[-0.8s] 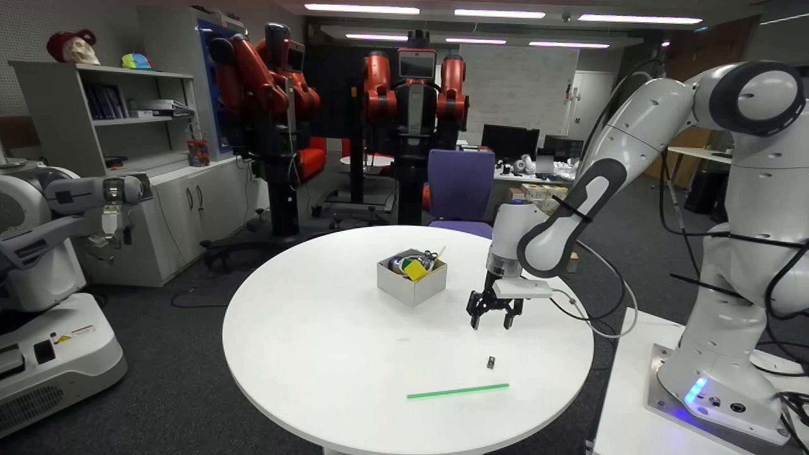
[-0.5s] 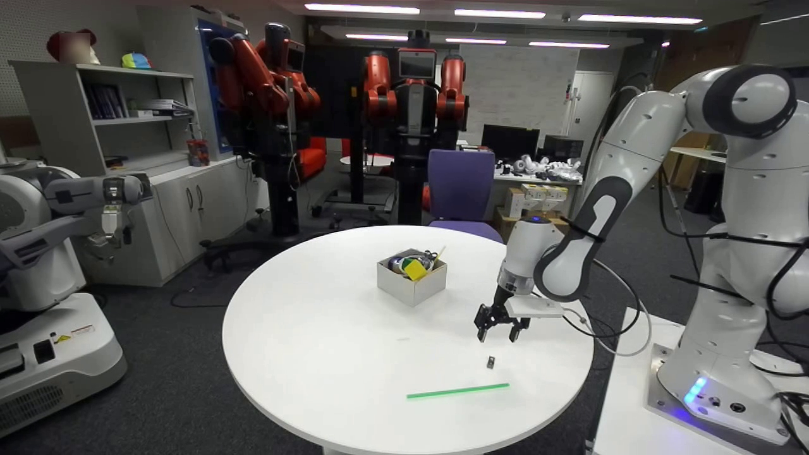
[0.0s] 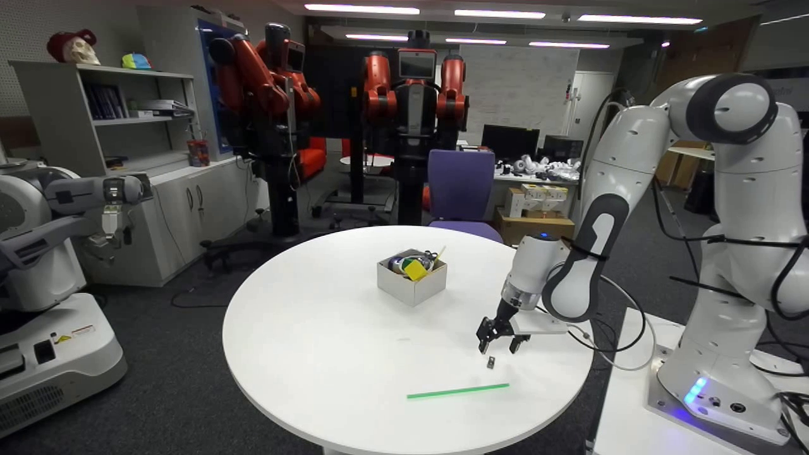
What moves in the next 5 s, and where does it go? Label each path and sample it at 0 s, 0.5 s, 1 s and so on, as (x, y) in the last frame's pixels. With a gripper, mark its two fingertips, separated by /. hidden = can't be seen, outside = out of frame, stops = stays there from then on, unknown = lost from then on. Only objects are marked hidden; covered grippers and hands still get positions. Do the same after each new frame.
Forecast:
small dark metal clip: (490, 363) (490, 363) (490, 363) (490, 363) (487, 359) (480, 351) (471, 332) (457, 295) (442, 265) (432, 254) (430, 254)
gripper: (509, 350)/(482, 351) (509, 353)/(481, 356) (506, 355)/(479, 358) (498, 357)/(478, 360) (487, 359)/(482, 359) (483, 354)/(482, 354) (473, 331)/(472, 331) (459, 294)/(458, 294) (446, 258)/(445, 258) (437, 248)/(436, 248) (434, 247)/(433, 246)

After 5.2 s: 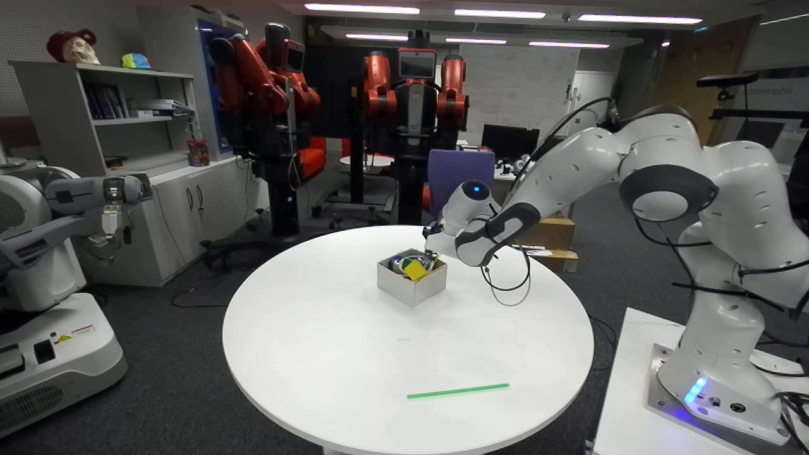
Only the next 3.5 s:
gripper: (433, 248)/(432, 247) (436, 250)/(425, 247) (446, 251)/(423, 244) (455, 253)/(429, 249) (479, 256)/(452, 260) (493, 265)/(468, 276) (502, 275)/(481, 288) (506, 275)/(485, 289)

